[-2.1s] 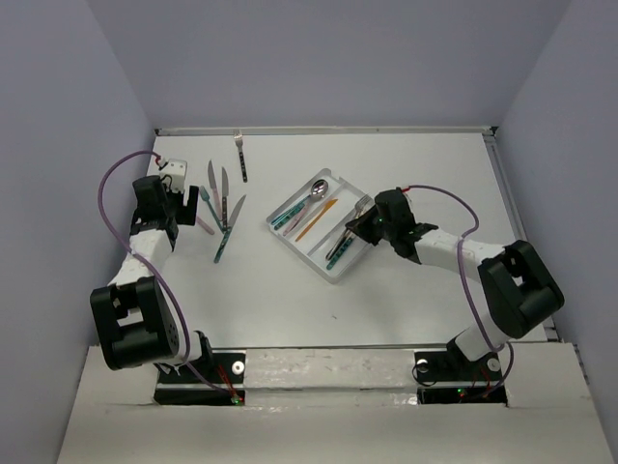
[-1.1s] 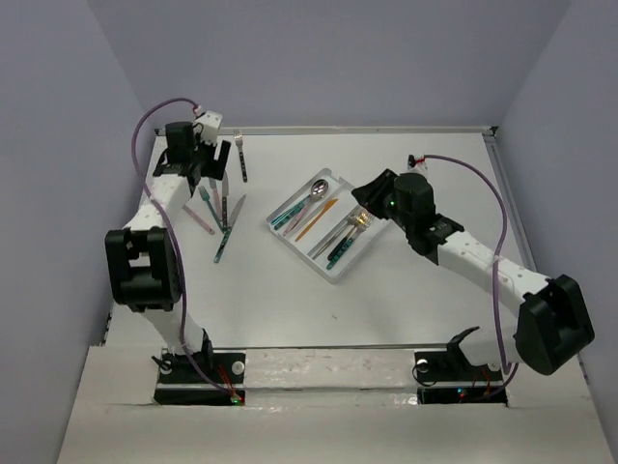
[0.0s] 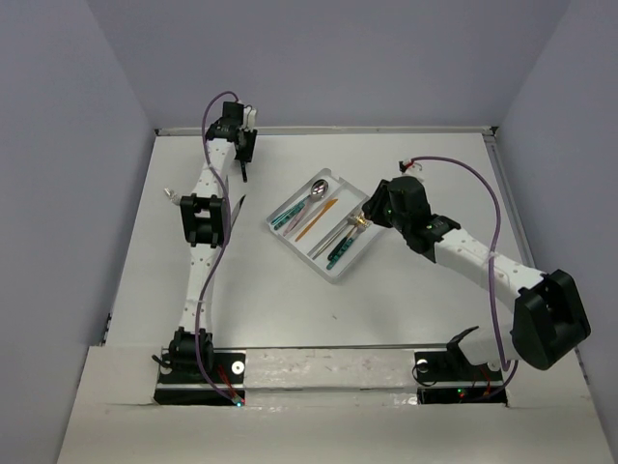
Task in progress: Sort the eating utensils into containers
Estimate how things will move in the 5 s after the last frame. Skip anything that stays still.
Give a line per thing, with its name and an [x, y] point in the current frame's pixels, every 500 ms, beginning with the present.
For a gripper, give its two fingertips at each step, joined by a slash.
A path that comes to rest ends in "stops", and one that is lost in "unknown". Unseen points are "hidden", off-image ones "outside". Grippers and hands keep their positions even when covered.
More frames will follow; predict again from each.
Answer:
black-handled fork: [240, 156] [248, 154] [289, 126] [338, 133] [358, 212] [361, 229] [360, 228] [358, 237] [357, 239] stops
robot's left gripper: [237, 159]/[249, 161] [247, 161]/[247, 161] [274, 115]/[274, 115] [318, 165]/[319, 165] [354, 227]/[354, 227] [362, 242]/[363, 243] [359, 233]/[361, 234] [355, 231]/[364, 236] [231, 138]/[249, 141] [171, 215]/[195, 212] [181, 224]/[204, 219]
robot's right gripper: [364, 205]/[371, 208] [368, 205]/[375, 207] [376, 208]/[384, 210] [386, 208]/[395, 211] [397, 209]/[406, 211] [399, 215]/[408, 218] [401, 214]/[410, 217] [405, 213]/[414, 216] [396, 220]/[405, 222] [382, 229]/[392, 230] [379, 229]/[389, 229]

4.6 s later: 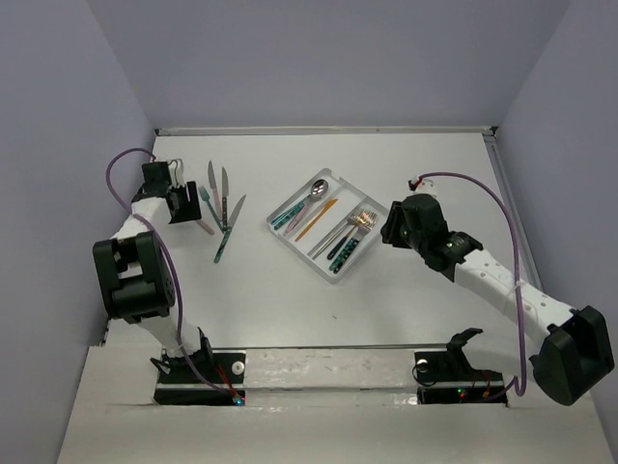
pink-handled fork: [188, 211] [188, 211] [198, 204] [224, 189] [249, 173] [304, 184] [350, 231] [354, 238] stops
robot's left gripper: [174, 219]/[198, 216] [181, 223]/[204, 219] [184, 217]/[204, 213] [182, 214]/[182, 214] [186, 191]/[186, 191] [333, 191]/[333, 191] [356, 236]/[356, 236] [354, 232]/[360, 237] [334, 205]/[346, 212] [195, 182]/[219, 182] [198, 211]/[217, 210]
robot's right gripper: [382, 229]/[391, 230] [379, 230]/[388, 230] [379, 233]/[388, 233] [379, 233]/[389, 233] [384, 233]/[393, 233] [415, 226]/[425, 229] [414, 230]/[423, 233] [412, 231]/[421, 233] stops

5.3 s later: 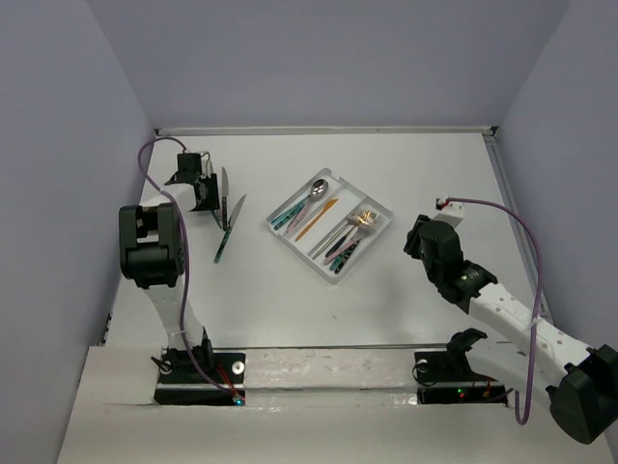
teal plastic fork: [210, 207] [203, 205] [215, 189] [325, 171] [341, 215] [344, 235] stops
teal-handled knife: [230, 229] [230, 229] [230, 229] [230, 229] [230, 229] [230, 229] [230, 229] [230, 229] [230, 229] [227, 236] [262, 218]
robot's left gripper: [199, 207]/[215, 206] [206, 202]/[210, 202] [194, 204]/[194, 204] [325, 173]/[325, 173] [356, 231]/[356, 231] [350, 227]/[362, 236] [268, 165]/[290, 175] [204, 220]/[227, 225] [219, 232]/[233, 236] [224, 240]/[227, 241] [227, 227]/[230, 228]

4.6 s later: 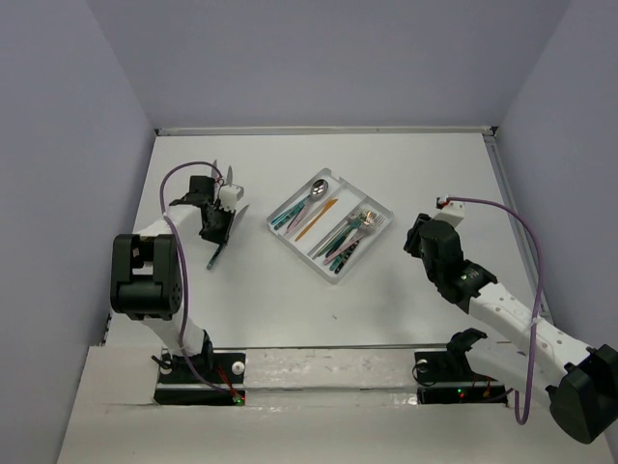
teal-handled knife: [228, 237] [270, 213] [313, 189] [323, 207] [323, 209] [323, 215] [325, 220] stops
robot's left gripper: [225, 241]/[228, 242] [232, 218]/[235, 219] [312, 194]/[314, 196] [320, 211]/[322, 213] [318, 212]/[321, 214] [319, 219]/[321, 221] [320, 225]/[322, 227] [314, 214]/[324, 222] [216, 166]/[228, 168] [211, 197]/[222, 198] [216, 192]/[218, 192]

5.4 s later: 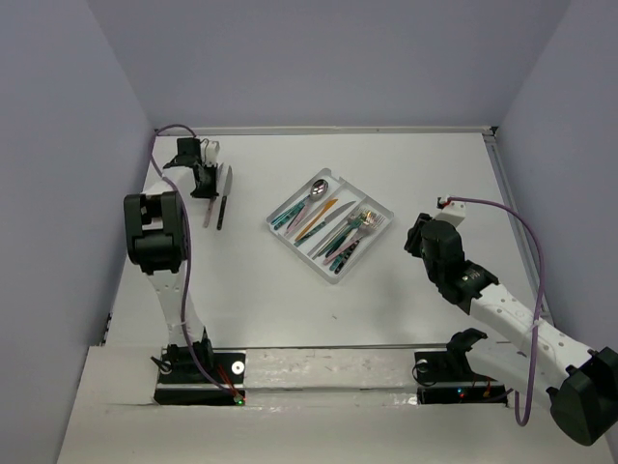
pink-handled knife: [213, 195] [305, 166] [330, 223] [329, 220] [329, 223] [332, 227] stops
dark-handled knife: [225, 197] hidden [225, 197] [225, 197] [225, 197] [225, 197] [225, 197] [224, 197] [237, 197] [286, 195] [325, 199]
robot's left gripper: [216, 196]/[216, 196] [302, 173]/[302, 173] [330, 224]/[330, 224] [328, 221]/[328, 221] [321, 218]/[328, 224] [303, 193]/[313, 200] [205, 201]/[230, 204] [208, 206]/[235, 210] [222, 206]/[224, 206] [233, 190]/[236, 190] [319, 207]/[321, 209]

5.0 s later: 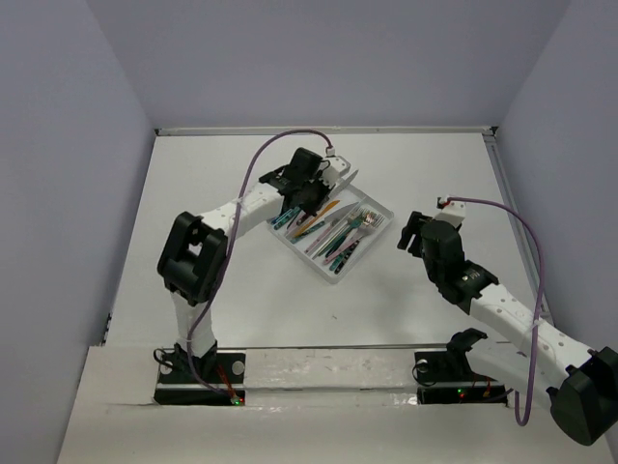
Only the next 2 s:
dark-handled knife: [325, 198] [324, 211] [326, 223] stops
robot's left gripper: [319, 206]/[321, 207] [324, 220]/[326, 221] [319, 228]/[320, 230] [312, 217]/[323, 227] [258, 165]/[273, 171]

